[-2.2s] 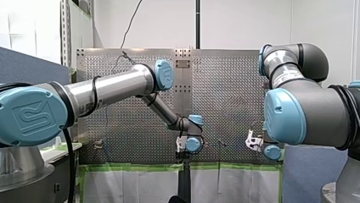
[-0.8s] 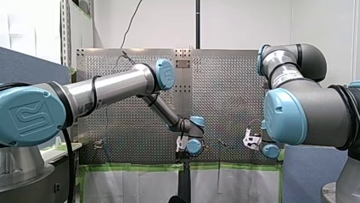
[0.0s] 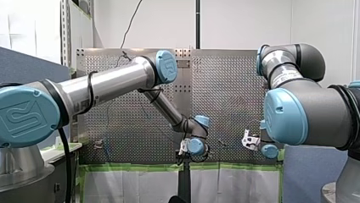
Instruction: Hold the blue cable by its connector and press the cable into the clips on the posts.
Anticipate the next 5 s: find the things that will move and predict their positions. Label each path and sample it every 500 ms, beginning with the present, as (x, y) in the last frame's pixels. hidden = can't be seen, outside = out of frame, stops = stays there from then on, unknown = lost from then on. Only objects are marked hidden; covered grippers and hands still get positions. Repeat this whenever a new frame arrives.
robot's left gripper: (206, 151) (215, 146) (211, 154) (216, 147) (218, 142) (217, 145) (216, 146) (216, 146) (214, 145) stops
robot's right gripper: (254, 139) (253, 142) (250, 144) stops

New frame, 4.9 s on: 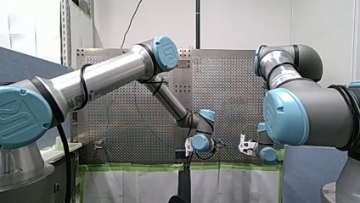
blue cable: (159, 139) (159, 141) (159, 144) (159, 147) stops
robot's left gripper: (213, 146) (209, 143) (201, 150) (217, 155) (227, 148) (213, 146) (207, 155) (208, 148) (207, 141) (199, 150) (198, 155)
robot's right gripper: (250, 145) (248, 150) (250, 156) (249, 155) (249, 155) (248, 155) stops

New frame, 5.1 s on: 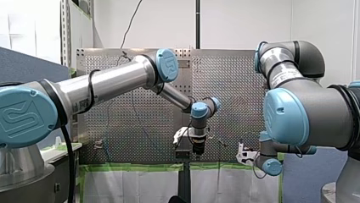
blue cable: (159, 149) (159, 149) (159, 149) (159, 149) (161, 149) (163, 148) (166, 146) (167, 144) (167, 143) stops
robot's left gripper: (199, 155) (205, 161) (202, 161) (200, 170) (198, 178) (196, 186) (199, 186) (197, 185) (200, 177) (204, 166) (209, 160)
robot's right gripper: (246, 153) (246, 153) (246, 153) (246, 153) (246, 153) (246, 153) (245, 153) (245, 153) (246, 152) (249, 150) (253, 146)

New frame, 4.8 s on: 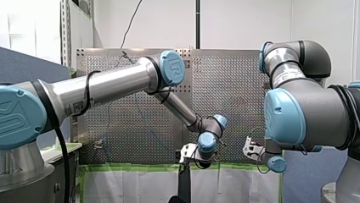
robot's left gripper: (205, 164) (212, 152) (210, 149) (209, 146) (209, 141) (209, 142) (209, 145) (209, 145) (208, 147) (207, 146) (205, 145)
robot's right gripper: (252, 147) (256, 145) (258, 143) (258, 142) (257, 141) (255, 140) (254, 139) (254, 143) (255, 143) (256, 140) (256, 137)

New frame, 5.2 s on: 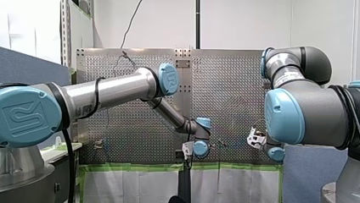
blue cable: (167, 139) (168, 137) (168, 136) (169, 135) (169, 133) (170, 132) (171, 130) stops
robot's left gripper: (206, 145) (201, 141) (200, 139) (199, 138) (200, 144) (207, 144) (215, 152) (218, 149) (221, 145) stops
robot's right gripper: (257, 136) (259, 134) (261, 133) (272, 134) (272, 134) (269, 134) (268, 135) stops

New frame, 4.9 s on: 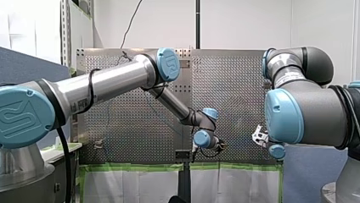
blue cable: (172, 128) (172, 128) (170, 130) (169, 132) (169, 133) (168, 135) (167, 136) (167, 136) stops
robot's left gripper: (222, 146) (222, 147) (219, 137) (212, 124) (207, 112) (204, 102) (200, 96) (192, 89) (187, 80) (182, 87) (175, 104)
robot's right gripper: (265, 136) (264, 136) (263, 136) (261, 136) (259, 136) (257, 135) (255, 135) (253, 135) stops

